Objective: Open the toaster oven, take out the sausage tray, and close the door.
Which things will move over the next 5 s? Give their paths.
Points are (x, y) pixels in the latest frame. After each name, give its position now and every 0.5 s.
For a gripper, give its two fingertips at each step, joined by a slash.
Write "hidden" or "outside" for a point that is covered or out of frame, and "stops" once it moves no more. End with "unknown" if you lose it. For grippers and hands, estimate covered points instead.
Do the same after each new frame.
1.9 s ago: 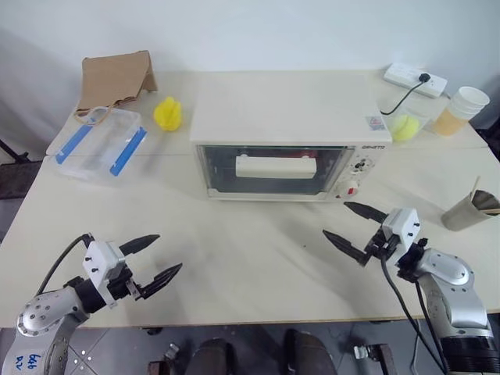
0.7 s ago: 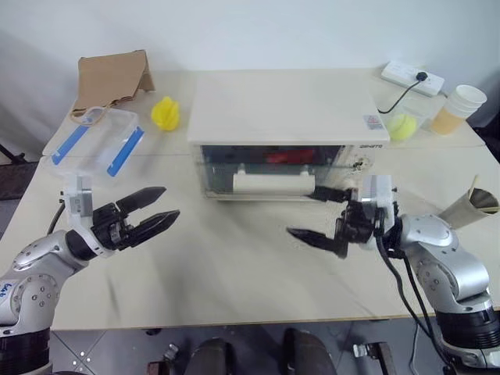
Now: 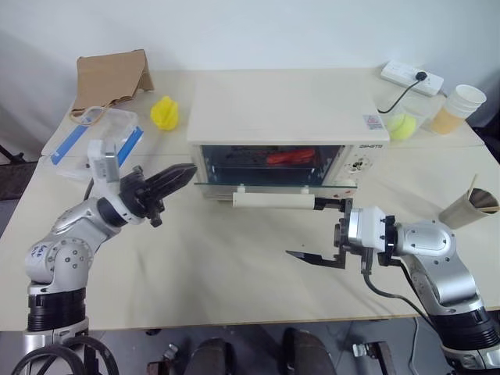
glass toaster oven door with white handle: (273, 192) (277, 208) (273, 216) (268, 224) (263, 230) (261, 230) (259, 230) (255, 229) (255, 229) (256, 228) (261, 229)
metal baking tray: (266, 152) (272, 152) (270, 152) (268, 152) (265, 151) (263, 151) (261, 151) (256, 150) (257, 162) (257, 175) (263, 198)
red sausage: (291, 156) (297, 157) (295, 157) (293, 156) (290, 155) (288, 156) (285, 156) (281, 155) (284, 171) (286, 187) (293, 209)
left gripper: (195, 164)/(197, 168) (223, 187)/(224, 190) (211, 193)/(218, 202) (199, 198)/(211, 215) (190, 202)/(206, 224) (193, 182)/(210, 205) (196, 163)/(213, 186) (201, 145)/(217, 168) (204, 146)/(219, 168) (206, 147)/(221, 167) (197, 166)/(209, 185)
right gripper: (295, 202)/(285, 251) (322, 220)/(311, 262) (310, 196)/(300, 226) (297, 172)/(290, 191) (286, 159)/(281, 164) (282, 159)/(279, 165) (279, 160)/(277, 165) (275, 161)/(274, 166) (275, 178)/(276, 183) (276, 196)/(277, 200) (284, 219)/(286, 224)

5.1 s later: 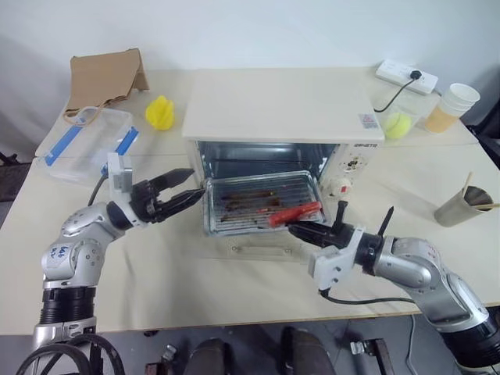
glass toaster oven door with white handle: (262, 229) (260, 229) (260, 229) (260, 229) (258, 229) (259, 229) (261, 228) (261, 203) (263, 169) (266, 169) (279, 168)
metal baking tray: (264, 203) (262, 209) (252, 213) (248, 213) (216, 234) (157, 255) (113, 262) (110, 258) (127, 258) (196, 257) (268, 256)
red sausage: (295, 213) (293, 218) (285, 220) (284, 223) (248, 234) (191, 239) (143, 235) (129, 223) (139, 219) (212, 226) (290, 254)
left gripper: (195, 170)/(205, 190) (183, 205)/(188, 209) (214, 213)/(218, 217) (212, 216)/(215, 220) (179, 241)/(181, 245) (130, 270)/(133, 274) (95, 285)/(99, 289) (92, 281)/(96, 285) (104, 278)/(107, 282) (162, 267)/(165, 271) (229, 253)/(230, 257)
right gripper: (286, 223)/(288, 229) (285, 227)/(287, 233) (279, 230)/(282, 236) (277, 232)/(280, 238) (305, 213)/(300, 255) (348, 220)/(339, 252) (337, 239)/(335, 246) (322, 213)/(322, 216) (322, 180)/(320, 187) (340, 205)/(332, 228) (383, 233)/(365, 277)

